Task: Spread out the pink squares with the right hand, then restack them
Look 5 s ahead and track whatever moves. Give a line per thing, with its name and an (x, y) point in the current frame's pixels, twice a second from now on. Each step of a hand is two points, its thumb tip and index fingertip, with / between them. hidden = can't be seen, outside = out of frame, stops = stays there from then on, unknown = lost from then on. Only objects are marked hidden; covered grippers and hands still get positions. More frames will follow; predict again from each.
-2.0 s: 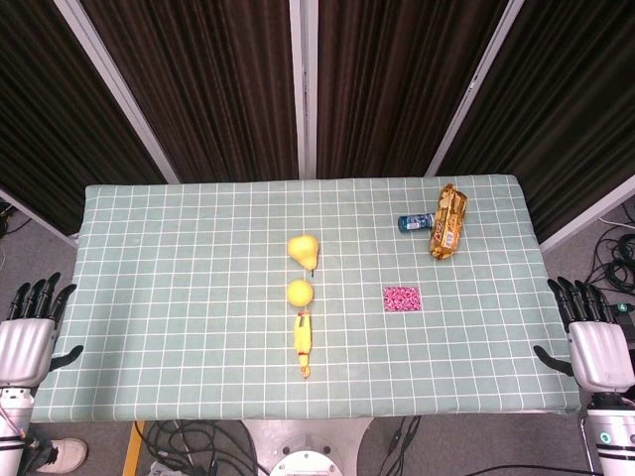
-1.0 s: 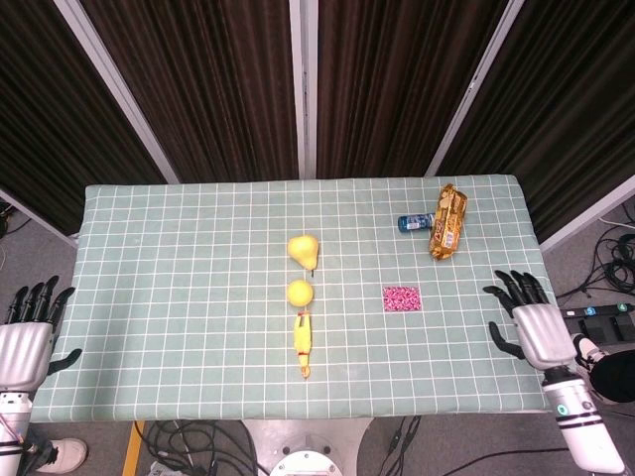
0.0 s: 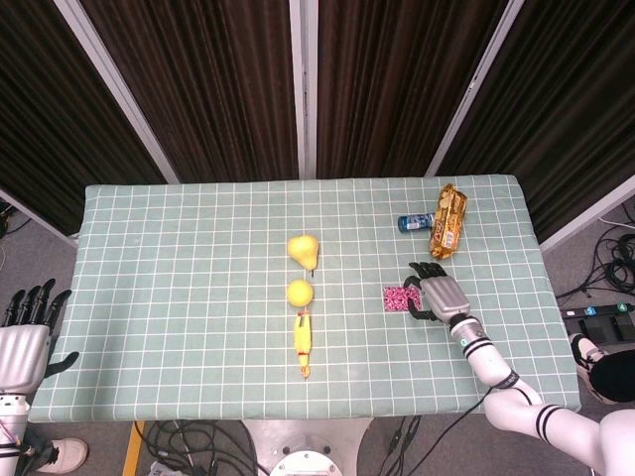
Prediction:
pink patterned card: (402, 298) (402, 304) (406, 328) stops
pink patterned card: hidden hidden (403, 306) (403, 306) (403, 306) (421, 313) (421, 313) (427, 312) (438, 309) stops
right robot hand: (410, 299)/(405, 287) (407, 311)/(402, 296) (412, 335)/(406, 320) (410, 322)/(404, 307) (391, 321)/(386, 307) (413, 324)/(408, 310) (417, 326)/(412, 312) (409, 329)/(403, 314) (425, 330)/(420, 315) (419, 323)/(418, 302) (409, 313)/(405, 288)

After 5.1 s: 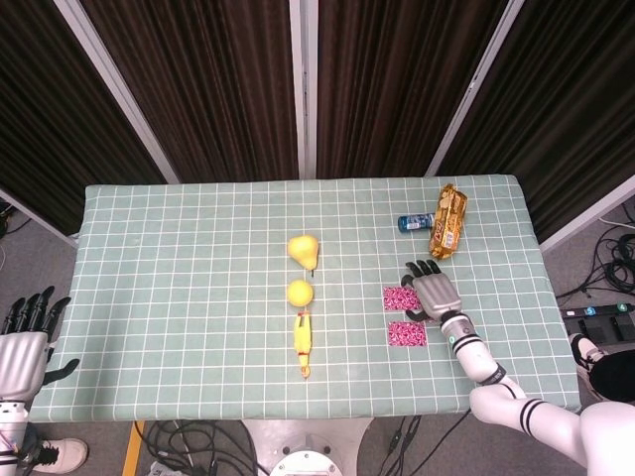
pink patterned card: (402, 298) (402, 298) (401, 298) (401, 299) (403, 313) (406, 333) stops
right robot hand: (407, 311)/(403, 286) (405, 310)/(401, 285) (404, 310)/(400, 286) (405, 311)/(400, 287) (408, 326)/(403, 301) (410, 346)/(406, 320) (412, 344)/(408, 317) (418, 335)/(415, 304) (439, 321)/(440, 294) stops

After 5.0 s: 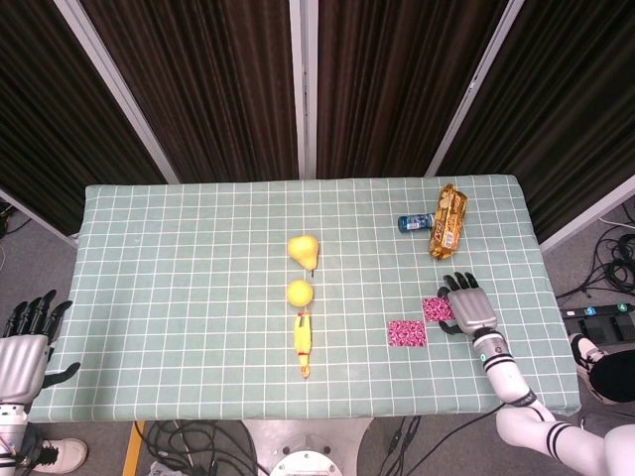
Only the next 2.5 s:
pink patterned card: (440, 308) (442, 305) (420, 327) (408, 332) stops
right robot hand: (440, 321)/(439, 296) (443, 318)/(440, 293) (421, 341)/(420, 314) (408, 344)/(408, 319) (408, 346)/(407, 319) (418, 334)/(418, 300)

